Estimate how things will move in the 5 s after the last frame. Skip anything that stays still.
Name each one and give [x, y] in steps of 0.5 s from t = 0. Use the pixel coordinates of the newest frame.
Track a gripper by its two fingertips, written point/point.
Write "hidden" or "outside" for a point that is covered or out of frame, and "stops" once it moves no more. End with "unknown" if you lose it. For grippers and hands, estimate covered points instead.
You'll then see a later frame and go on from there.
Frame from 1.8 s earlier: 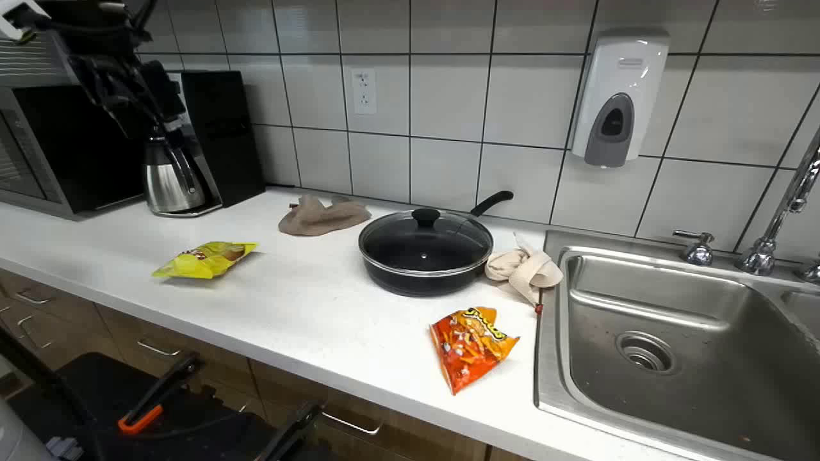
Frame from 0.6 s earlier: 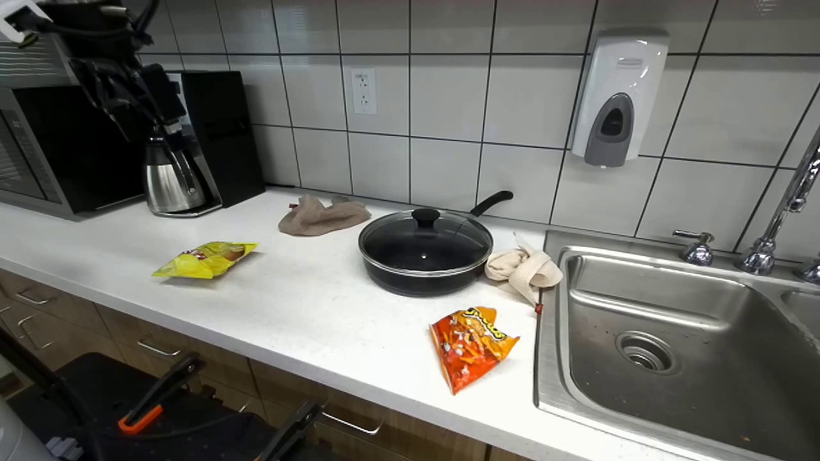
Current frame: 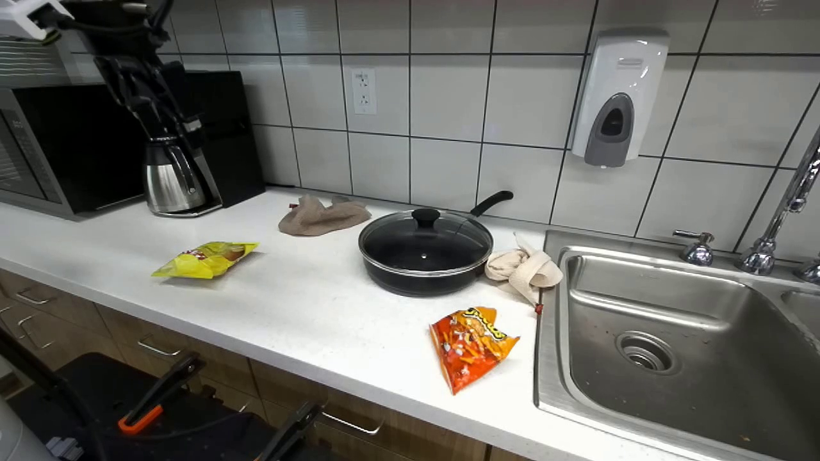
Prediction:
gripper: [199, 144]/[159, 136] [268, 152]/[234, 142] [341, 176]/[310, 161] [400, 193]/[370, 176] [438, 200]/[409, 184] [445, 207]/[417, 190] [447, 207]/[419, 191] [447, 208]/[419, 191] [445, 210]/[417, 194] [443, 222]/[415, 206] [441, 228]/[414, 212]

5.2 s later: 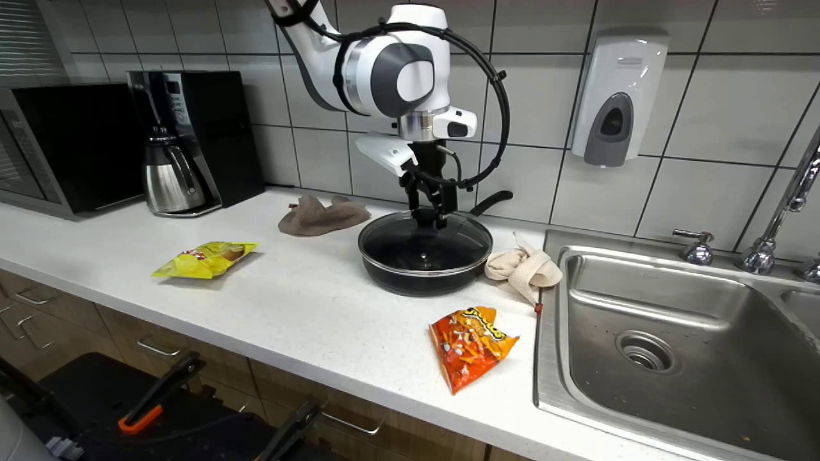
glass pan lid with black knob: [425, 241] [425, 240] [425, 239] [423, 237] [413, 220] [375, 220] [335, 230] [305, 246] [288, 255] [277, 255] [268, 257]
gripper: [442, 228]/[414, 211] [440, 228]/[413, 212] [436, 227]/[417, 216] [435, 223]/[416, 213] [427, 200]/[407, 190] [389, 199]/[367, 190] [351, 210]/[328, 201] [320, 225]/[295, 217] [303, 237]/[276, 229] [292, 231]/[265, 224] [287, 230]/[260, 223]

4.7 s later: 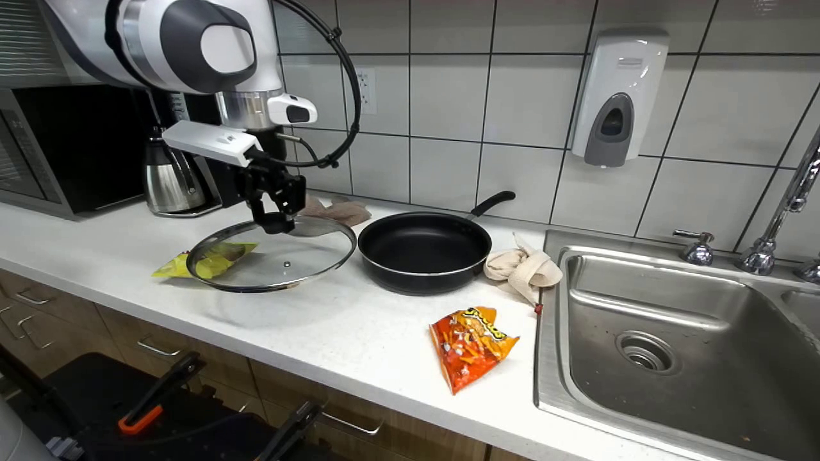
glass pan lid with black knob: [272, 252] [266, 262] [266, 276] [269, 288] [278, 294] [286, 300] stops
gripper: [289, 229]/[261, 222] [285, 237]/[257, 229] [282, 249]/[256, 241] [286, 265]/[262, 257] [293, 279]/[271, 269] [301, 279]/[279, 269] [310, 271]/[280, 257] [319, 247]/[287, 233] [314, 220]/[282, 207] [284, 210]/[249, 196] [275, 218]/[237, 204]

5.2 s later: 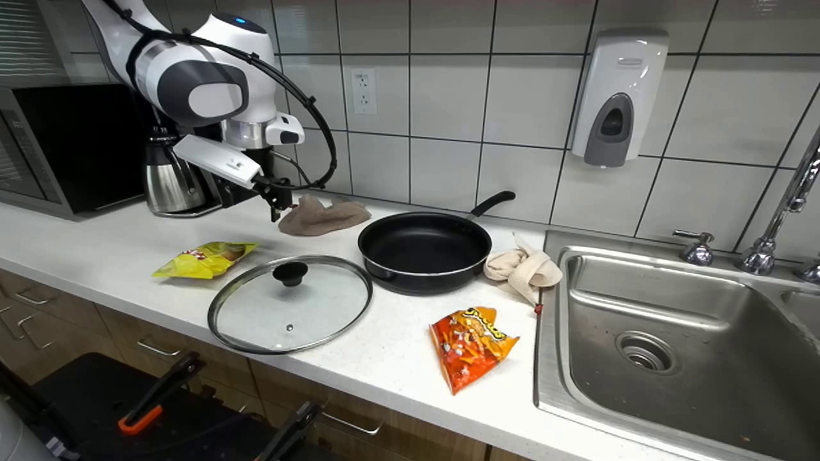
yellow chip bag: [205, 260] [205, 260] [205, 260] [205, 260] [205, 260] [205, 260] [203, 260] [200, 260] [202, 255] [215, 245] [238, 233]
gripper: [275, 218]/[237, 204] [267, 223]/[229, 209] [267, 233]/[229, 218] [262, 242]/[223, 229] [257, 252]/[217, 239] [259, 252]/[219, 239] [255, 251]/[234, 244] [246, 247]/[245, 247] [245, 238]/[245, 238] [247, 214]/[247, 214] [258, 198]/[258, 198]

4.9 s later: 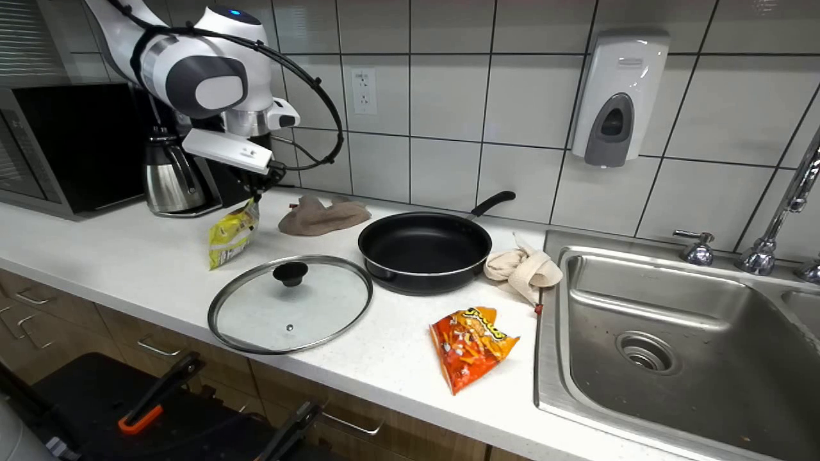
yellow chip bag: [233, 234] [265, 221] [286, 206] [317, 202] [347, 196] [357, 195] [367, 195] [377, 196] [381, 216] [400, 236] [424, 255]
gripper: [256, 200]/[256, 200] [274, 181]/[273, 181] [295, 168]/[295, 167] [325, 161]/[325, 161] [355, 154]/[354, 154] [361, 150]/[360, 150] [377, 145]/[377, 145] [390, 155]/[390, 155] [392, 177]/[392, 177] [430, 208]/[421, 203] [459, 225]/[430, 209]

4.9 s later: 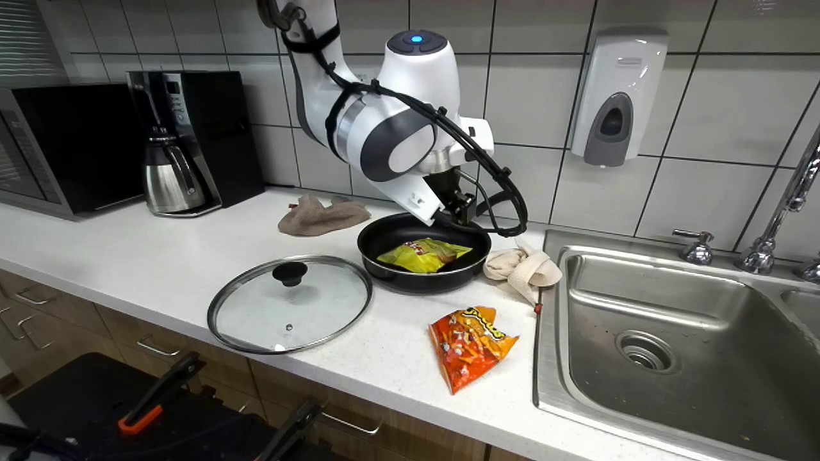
gripper: [458, 225]/[432, 210] [446, 226]/[412, 207] [437, 239]/[403, 217] [441, 255]/[403, 232] [451, 259]/[411, 237] [451, 260]/[411, 237] [454, 265]/[414, 241] [481, 287]/[435, 261] [496, 295]/[447, 267] [516, 327]/[463, 295] [523, 338]/[470, 304]

